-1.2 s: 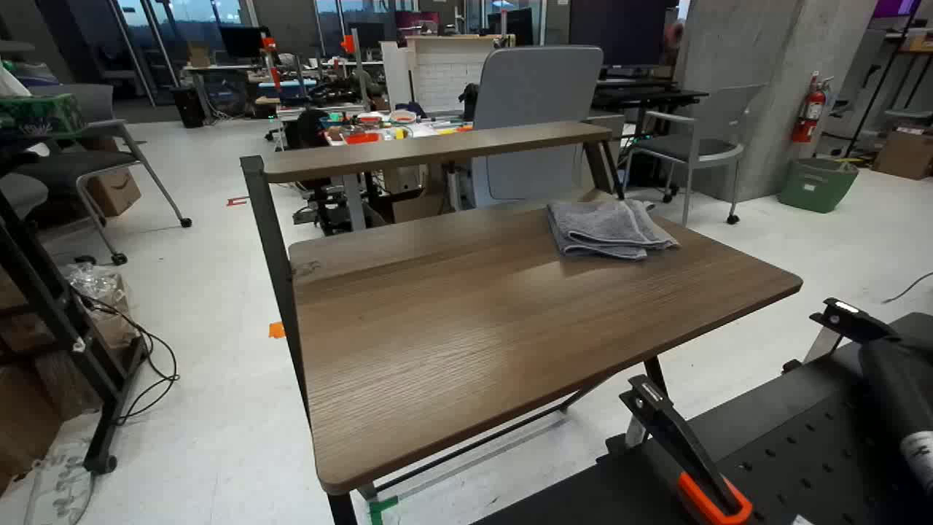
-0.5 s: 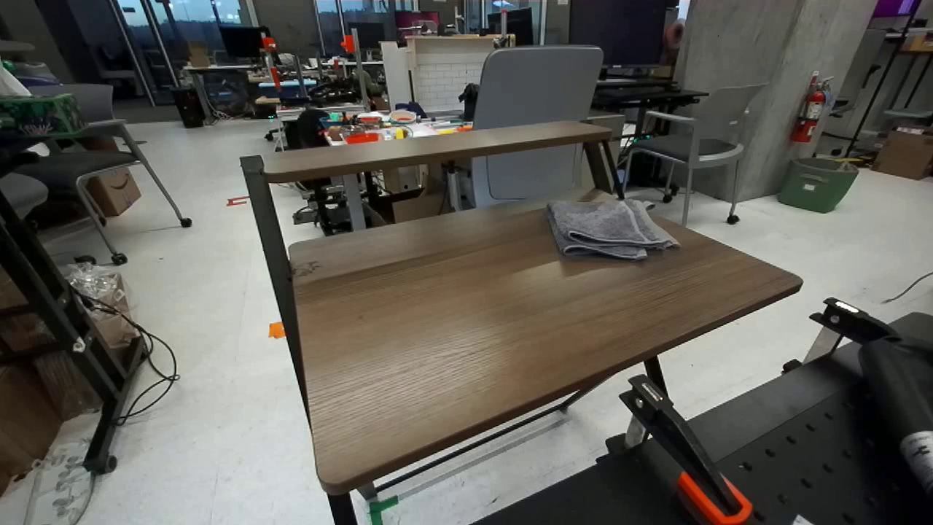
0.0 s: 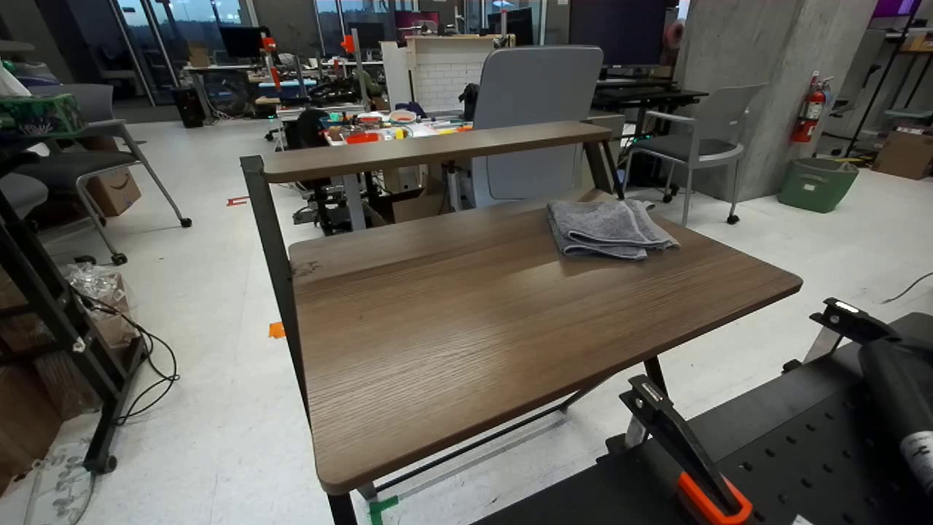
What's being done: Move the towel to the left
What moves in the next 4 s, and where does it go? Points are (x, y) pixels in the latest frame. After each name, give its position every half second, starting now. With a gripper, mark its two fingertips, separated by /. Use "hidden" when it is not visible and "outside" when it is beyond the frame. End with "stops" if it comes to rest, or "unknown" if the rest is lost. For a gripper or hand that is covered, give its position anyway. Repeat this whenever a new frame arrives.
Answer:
folded gray towel: (608, 229) (608, 229) (608, 229) (608, 229) (608, 229) (608, 229) (587, 243) (546, 271) (506, 298)
black robot gripper: outside outside outside (653, 146)/(712, 133) (632, 180)/(687, 168) (611, 214)/(662, 203) (581, 247)/(629, 233) (546, 278)/(589, 259) (510, 308)/(550, 285)

